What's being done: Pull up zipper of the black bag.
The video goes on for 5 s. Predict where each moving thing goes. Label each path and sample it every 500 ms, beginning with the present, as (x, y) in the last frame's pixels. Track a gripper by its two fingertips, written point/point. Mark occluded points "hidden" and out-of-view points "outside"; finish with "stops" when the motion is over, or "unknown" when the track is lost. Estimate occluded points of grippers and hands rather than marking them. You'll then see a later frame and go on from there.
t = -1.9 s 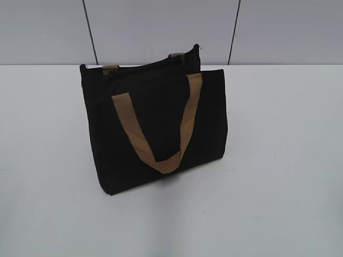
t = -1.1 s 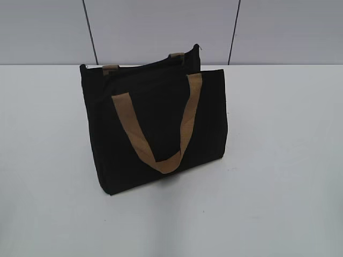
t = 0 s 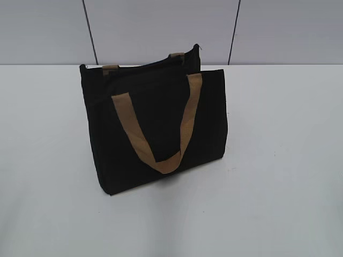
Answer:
robot's left gripper: outside outside outside (29, 115)/(42, 133) (62, 136)/(73, 153) (82, 127)/(94, 140) (96, 126)/(105, 140) (98, 131)/(108, 144) (102, 138)/(109, 148) (103, 133)/(104, 134) (83, 90)/(83, 91)

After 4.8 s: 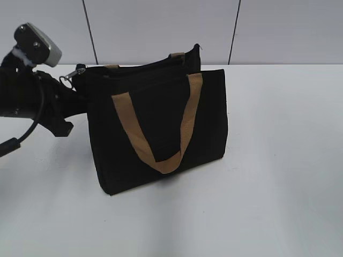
metal zipper pull with ring: (71, 78) (85, 78) (91, 75) (90, 72) (89, 80) (88, 79) (87, 78) (87, 79) hidden hidden (91, 69)
robot's left gripper: (92, 105)/(92, 105) (68, 64)/(69, 65) (51, 34)/(52, 35) (51, 31)/(52, 32) (48, 43)/(49, 44) (47, 44)/(47, 45) (44, 42)/(45, 44) (46, 43)/(46, 45) (43, 36)/(44, 38) (54, 28)/(55, 30) (55, 26)/(56, 28)
robot's right gripper: outside outside outside (263, 3)/outside (136, 54)/(147, 27) (91, 75)/(101, 53) (90, 84)/(99, 66) (90, 78)/(99, 61) (80, 84)/(87, 68) (105, 72)/(113, 56) (101, 78)/(107, 61)

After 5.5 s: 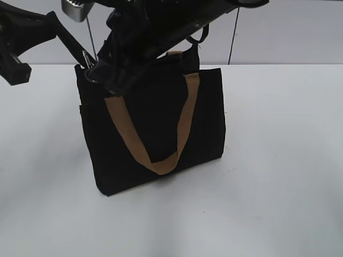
metal zipper pull with ring: (91, 69) (91, 69) (91, 69) (90, 69) (89, 68) (96, 68) (105, 66) (112, 66) (125, 64) (141, 64) (156, 66)
robot's left gripper: (55, 26)/(56, 28) (55, 26)/(56, 28) (55, 26)/(56, 28) (55, 26)/(56, 28) (54, 28)/(55, 29) (45, 42)/(46, 44) (44, 66)/(45, 67) (31, 76)/(32, 78) (28, 87)/(29, 88) (21, 89)/(22, 90) (18, 89)/(19, 90)
robot's right gripper: (95, 76)/(103, 60) (94, 76)/(100, 64) (94, 75)/(99, 66) (94, 73)/(97, 68) (95, 73)/(95, 73) (101, 74)/(101, 74) (125, 67)/(125, 67) (126, 65)/(126, 65) (141, 63)/(141, 63) (159, 61)/(159, 61) (174, 66)/(174, 66)

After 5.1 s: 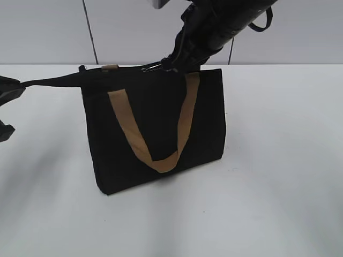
metal zipper pull with ring: (158, 66) (180, 55) (195, 52) (192, 62) (186, 68) stops
robot's left gripper: (18, 89)/(19, 90) (18, 90)/(19, 91) (22, 90)/(23, 91) (23, 90)/(24, 91) (25, 77)/(49, 105) (48, 70)/(71, 100) (64, 139)/(68, 170) outside outside outside outside
robot's right gripper: (177, 66)/(177, 66) (196, 57)/(196, 57) (218, 50)/(218, 50) (222, 50)/(222, 50) (220, 56)/(237, 38) (239, 34)/(259, 15) (280, 16)/outside (324, 21)/outside outside outside outside

